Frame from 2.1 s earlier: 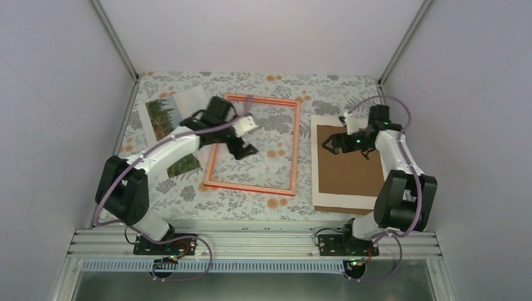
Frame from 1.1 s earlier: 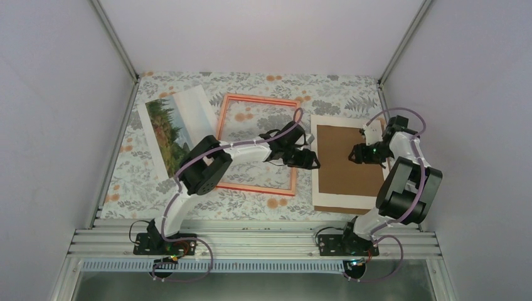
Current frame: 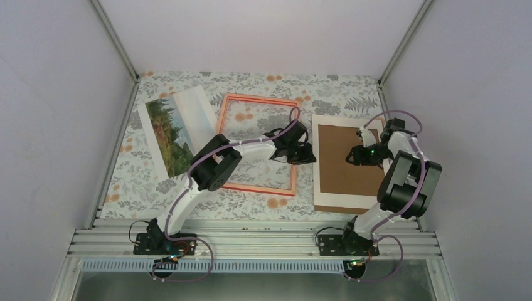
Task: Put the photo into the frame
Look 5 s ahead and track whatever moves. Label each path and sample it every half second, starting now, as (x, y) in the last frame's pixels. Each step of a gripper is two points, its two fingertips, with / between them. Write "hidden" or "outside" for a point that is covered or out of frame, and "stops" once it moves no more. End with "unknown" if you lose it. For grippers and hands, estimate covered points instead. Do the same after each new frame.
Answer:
cream mat border: (349, 161) (346, 156) (328, 137) (292, 136) (268, 134) (257, 135) (250, 134) (245, 136) (248, 138) stops
robot's left gripper: (313, 162)/(315, 161) (312, 154)/(312, 154) (296, 136)/(296, 136) (257, 132)/(257, 132) (230, 133)/(230, 133) (216, 133)/(216, 133) (213, 129)/(213, 129) (209, 130)/(210, 130) (214, 131)/(214, 131) (216, 135)/(216, 135) (204, 132)/(213, 133)
robot's right gripper: (347, 160)/(356, 160) (346, 159)/(355, 159) (346, 141)/(357, 141) (342, 141)/(353, 142) (340, 140)/(350, 141) (335, 139)/(345, 140) (333, 139)/(344, 140) stops

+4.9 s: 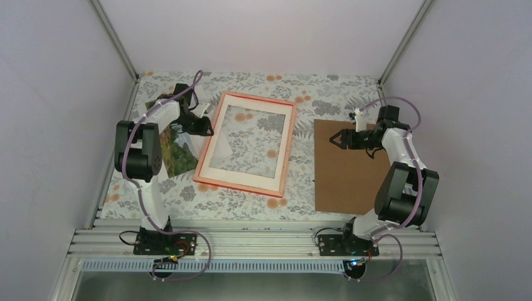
orange picture frame: (249, 142) (249, 142) (263, 145) stops
cream mat border: (249, 142) (249, 142) (263, 145) stops
robot's left gripper: (207, 133)/(213, 134) (203, 137)/(217, 139) (219, 147)/(231, 150) (171, 124)/(191, 126) (140, 151)/(158, 140) (144, 161)/(159, 148) (152, 157)/(166, 145) (152, 156)/(167, 144) (154, 151)/(170, 140) (158, 150)/(173, 139) (146, 149)/(166, 139)
robot's right gripper: (330, 140)/(341, 140) (327, 139)/(338, 139) (324, 137)/(335, 137) (301, 133)/(312, 130) (230, 135)/(239, 126) (187, 154)/(199, 143) stops

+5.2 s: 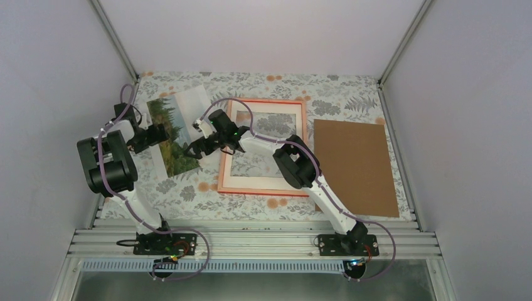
landscape photo: (182, 131) (187, 128) (192, 126) (197, 122) (201, 118) (211, 116) (231, 120) (250, 123) stops
robot's left gripper: (150, 146)/(170, 137) (167, 139)/(184, 131) (176, 145)/(187, 138) (169, 144)/(177, 138) (168, 133)/(173, 129) (220, 129)/(225, 129) (239, 129)/(247, 130) (201, 111)/(215, 115) (209, 117)/(219, 117) stops
robot's right gripper: (185, 155)/(197, 147) (185, 155)/(197, 147) (185, 155)/(197, 147) (185, 153)/(197, 143) (211, 115)/(223, 109) (257, 123)/(268, 125) (289, 123)/(299, 129) (289, 125)/(301, 128) (286, 132)/(298, 137) (275, 128)/(286, 134) (272, 126)/(279, 132)

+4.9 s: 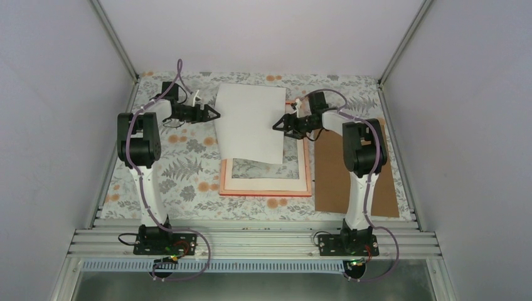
landscape photo: (250, 123) (249, 122) (244, 114) (236, 114) (234, 131) (255, 141) (263, 149) (267, 148) (268, 148) (268, 148) (255, 146)
robot's left gripper: (210, 117)/(219, 115) (211, 123)/(221, 121) (175, 94)/(192, 94) (156, 102)/(176, 100) (153, 99)/(174, 97) (157, 102)/(176, 100) (157, 103)/(177, 101) (159, 105)/(178, 103) (159, 105)/(178, 103) (167, 107)/(186, 106) (181, 124)/(198, 127)
robot's right gripper: (273, 128)/(282, 133) (271, 129)/(274, 133) (259, 115)/(259, 115) (242, 115)/(242, 115) (249, 117)/(249, 118) (280, 145)/(281, 146) (293, 149)/(293, 149) (296, 148)/(296, 148) (294, 148)/(304, 151) (300, 147)/(313, 149) (293, 151)/(306, 155)

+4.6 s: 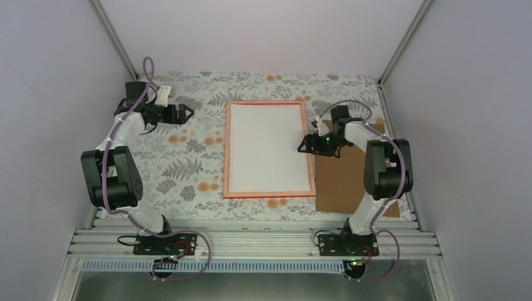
orange picture frame: (269, 149) (251, 146) (240, 145) stops
landscape photo: (268, 148) (251, 145) (240, 144) stops
brown backing board: (353, 167) (353, 167) (353, 167) (353, 167) (353, 167) (353, 167) (353, 167) (349, 166) (341, 164) (329, 160) (326, 160)
robot's left gripper: (174, 110)/(193, 112) (181, 126)/(197, 129) (186, 121)/(203, 126) (248, 114)/(263, 131) (252, 85)/(268, 100) (276, 120)/(292, 130) (290, 150)/(306, 155) (301, 153)/(318, 157) (304, 151)/(320, 152) (309, 135)/(325, 137) (289, 152)/(309, 152)
robot's right gripper: (298, 150)/(313, 152) (288, 150)/(300, 155) (280, 141)/(291, 143) (353, 142)/(372, 144) (383, 165)/(406, 167) (378, 171)/(398, 175) (373, 167)/(392, 173) (368, 165)/(385, 170) (362, 162)/(378, 167) (352, 158)/(365, 163) (352, 158)/(366, 163)

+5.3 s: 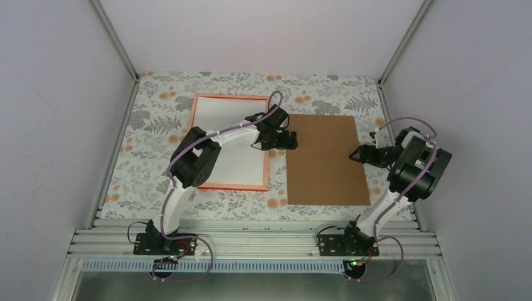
brown backing board: (324, 160) (315, 157) (314, 154) (306, 151) (296, 157) (297, 148) (297, 140) (292, 87) (270, 64) (254, 140) (258, 152)
robot's left gripper: (275, 147)/(297, 146) (275, 144)/(295, 143) (276, 139)/(295, 138) (262, 136)/(281, 133) (257, 147)/(273, 146) (272, 125)/(280, 125) (278, 128)/(279, 128) (276, 81)/(277, 82) (242, 79)/(243, 79) (233, 148)/(233, 148) (231, 164)/(231, 164)
robot's right gripper: (349, 160)/(363, 164) (338, 160)/(349, 164) (338, 159)/(349, 163) (325, 160)/(336, 164) (322, 160)/(332, 166) (322, 158)/(331, 164) (322, 150)/(333, 153) (343, 106)/(360, 104) (365, 77)/(385, 76) (332, 98)/(342, 98) (301, 119)/(305, 121)

